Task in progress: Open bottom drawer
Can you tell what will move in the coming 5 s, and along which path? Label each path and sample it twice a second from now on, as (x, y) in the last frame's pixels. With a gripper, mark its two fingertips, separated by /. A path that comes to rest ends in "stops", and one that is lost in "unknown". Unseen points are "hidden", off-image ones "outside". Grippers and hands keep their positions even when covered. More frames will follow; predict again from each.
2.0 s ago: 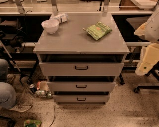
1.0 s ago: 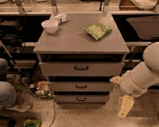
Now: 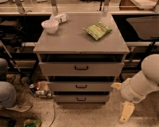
robot gripper with yellow fingers: (111, 86)/(121, 122) (109, 93)/(118, 125) (107, 96)/(116, 123) (107, 97)/(115, 123) (107, 98)/(114, 123) (107, 99)/(114, 123) (106, 98)/(112, 121) (105, 97)/(110, 119) (103, 97)/(108, 119) (99, 97)/(103, 117) (96, 95)/(100, 116)

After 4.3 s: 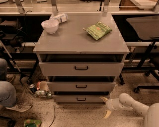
robot gripper with yellow fingers: (100, 97)/(105, 118) (97, 96)/(101, 116) (94, 94)/(98, 114) (92, 93)/(95, 113) (91, 93)/(93, 112) (91, 93)/(92, 110) (90, 92)/(90, 107) (89, 94)/(89, 102) (89, 95)/(89, 101) (89, 96)/(89, 102) (90, 99)/(90, 104)

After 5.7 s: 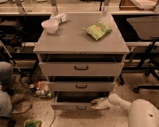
gray drawer with black handle: (81, 101) (81, 103) (81, 104) (81, 104) (81, 105) (81, 106) (81, 107) (81, 109) (81, 110) stops
robot gripper with yellow fingers: (91, 102)/(91, 107) (92, 105)/(92, 110) (92, 106)/(92, 111) (92, 106)/(92, 111) (93, 108)/(92, 113) (93, 111)/(92, 116) (93, 113)/(92, 118) (93, 116)/(93, 120) (93, 118)/(93, 123) (93, 119)/(93, 124) (93, 120)/(93, 125)

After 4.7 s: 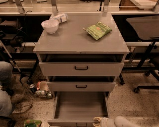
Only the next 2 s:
robot gripper with yellow fingers: (93, 119)/(93, 124) (94, 120)/(93, 125) (94, 121)/(93, 126) stops

